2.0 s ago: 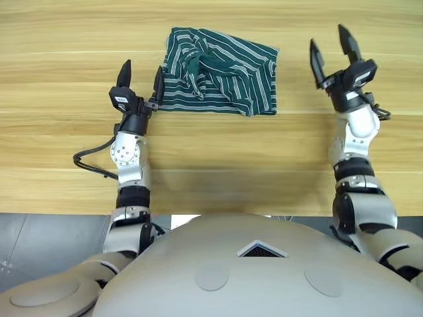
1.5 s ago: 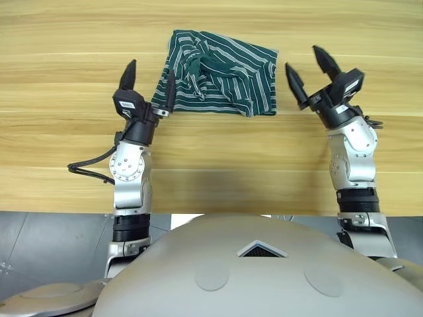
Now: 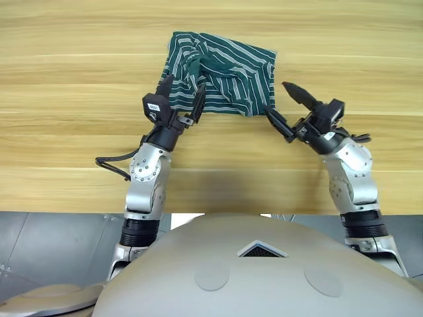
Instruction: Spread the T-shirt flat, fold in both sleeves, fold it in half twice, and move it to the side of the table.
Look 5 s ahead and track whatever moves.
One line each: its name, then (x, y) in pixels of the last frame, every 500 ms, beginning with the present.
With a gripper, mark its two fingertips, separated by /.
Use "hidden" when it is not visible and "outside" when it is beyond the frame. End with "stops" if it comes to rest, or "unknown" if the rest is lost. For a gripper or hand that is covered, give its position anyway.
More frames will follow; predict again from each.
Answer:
green T-shirt with white stripes: (217, 75) (217, 75) (217, 75) (217, 75) (222, 64) (223, 43) (217, 44) (222, 69) (226, 93) (227, 110) (227, 110)
left gripper: (172, 75)/(204, 83) (175, 72)/(206, 78) (179, 71)/(205, 75) (183, 73)/(196, 75) (164, 49)/(170, 55) (139, 10)/(147, 23) outside outside (182, 157)/(182, 162) (186, 168)/(190, 185) (118, 91)/(139, 100)
right gripper: (264, 107)/(282, 83) (245, 105)/(262, 89) (236, 100)/(251, 92) (241, 89)/(252, 89) (286, 54)/(292, 52) (345, 5)/(353, 0) outside outside (295, 169)/(295, 162) (311, 170)/(313, 151) (264, 70)/(271, 46)

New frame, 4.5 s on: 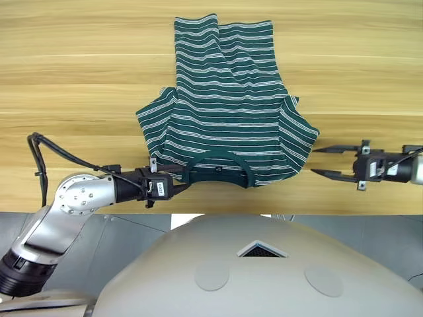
left gripper: (186, 168)/(190, 185) (118, 91)/(139, 100) (126, 86)/(144, 97) (118, 99)/(138, 108) (108, 121)/(128, 124) (123, 139)/(137, 137) (134, 133)/(144, 129) (136, 129)/(142, 127) (133, 130)/(137, 129) (170, 127)/(174, 129) (181, 139)/(188, 145)
right gripper: (311, 170)/(313, 151) (264, 70)/(271, 46) (266, 63)/(275, 42) (270, 58)/(282, 34) (260, 61)/(271, 38) (250, 72)/(261, 51) (250, 71)/(261, 51) (254, 70)/(267, 50) (256, 68)/(269, 47) (254, 72)/(267, 52) (248, 87)/(259, 67)

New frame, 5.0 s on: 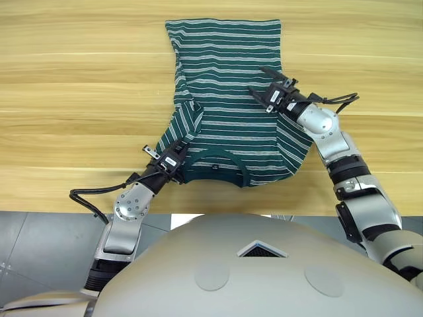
left gripper: (181, 139)/(188, 145) (180, 133)/(187, 140) (179, 127)/(186, 135) (197, 130)/(205, 140) (186, 139)/(196, 146) (186, 139)/(196, 147) (187, 140)/(196, 147) (187, 141)/(196, 148) (191, 140)/(199, 149) (194, 140)/(202, 150) (171, 137)/(179, 151)
right gripper: (248, 87)/(259, 67) (264, 119)/(272, 98) (280, 151)/(286, 129) (309, 132)/(320, 114) (320, 141)/(334, 134) (320, 123)/(334, 119) (316, 125)/(326, 122) (312, 128)/(319, 125) (292, 134)/(298, 130) (273, 139)/(278, 135) (278, 146)/(281, 131)

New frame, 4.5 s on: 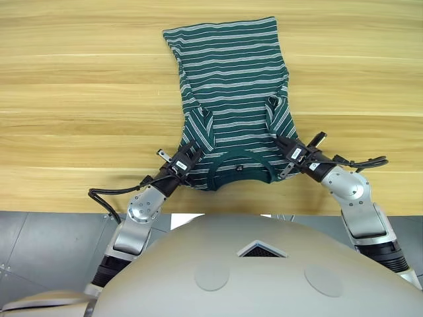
green T-shirt with white stripes: (234, 104) (232, 105) (230, 106) (229, 107) (229, 107) (229, 107) (231, 108) (237, 117) (245, 115) (237, 74) (229, 69)
left gripper: (194, 140)/(202, 150) (171, 137)/(179, 151) (148, 135)/(155, 151) (124, 132)/(132, 152) (148, 144)/(150, 164) (162, 150)/(162, 171) (177, 151)/(173, 169) (175, 155)/(172, 169) (172, 137)/(171, 145) (173, 37)/(176, 44) (167, 45)/(172, 51)
right gripper: (273, 139)/(278, 135) (278, 146)/(281, 131) (284, 153)/(284, 126) (290, 159)/(288, 122) (288, 168)/(283, 142) (287, 162)/(285, 152) (288, 160)/(287, 155) (310, 162)/(305, 155) (336, 138)/(332, 131) (301, 44)/(301, 35) (297, 38)/(307, 26)

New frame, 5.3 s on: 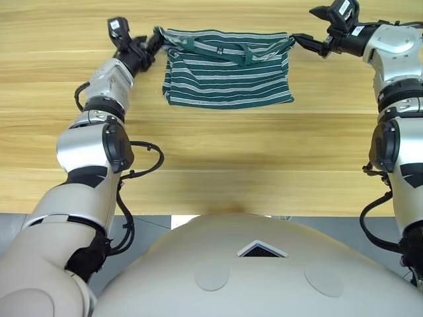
green T-shirt with white stripes: (227, 69) (227, 69) (230, 66) (233, 90) (236, 129) (236, 126) (235, 116) (235, 106) stops
left gripper: (155, 35)/(161, 31) (143, 10)/(163, 14) (118, 10)/(142, 13) (83, 6)/(114, 8) (95, 14)/(127, 24) (162, 51)/(182, 77) (175, 92)/(185, 119) (187, 133)/(187, 160) (202, 130)/(198, 157) (208, 135)/(204, 161) (210, 144)/(205, 159)
right gripper: (291, 36)/(309, 11) (247, 76)/(251, 43) (209, 80)/(219, 59) (216, 122)/(221, 102) (264, 164)/(261, 137) (275, 142)/(279, 114) (286, 142)/(287, 113) (297, 142)/(294, 112) (278, 156)/(272, 128) (275, 148)/(272, 140) (275, 147)/(272, 140)

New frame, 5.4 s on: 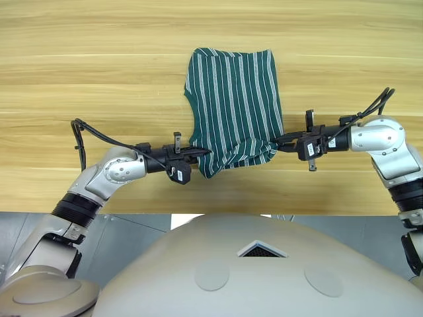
green T-shirt with white stripes: (234, 109) (237, 82) (235, 76) (234, 71) (233, 69) (233, 69) (233, 69) (315, 79) (397, 89) stops
left gripper: (211, 151)/(207, 157) (193, 65)/(192, 77) (191, 63)/(194, 71) (171, 40)/(179, 43) (159, 12)/(173, 13) (199, 23)/(217, 32) (149, 17)/(170, 19) (140, 29)/(160, 30) (132, 42)/(150, 41) (121, 28)/(142, 30) (124, 35)/(145, 38)
right gripper: (275, 147)/(273, 141) (297, 90)/(295, 81) (278, 58)/(282, 45) (254, 44)/(261, 22) (242, 56)/(252, 30) (261, 68)/(275, 53) (213, 51)/(224, 26) (306, 68)/(324, 54) (400, 86)/(422, 83) (372, 8)/(403, 9) (341, 19)/(373, 16)

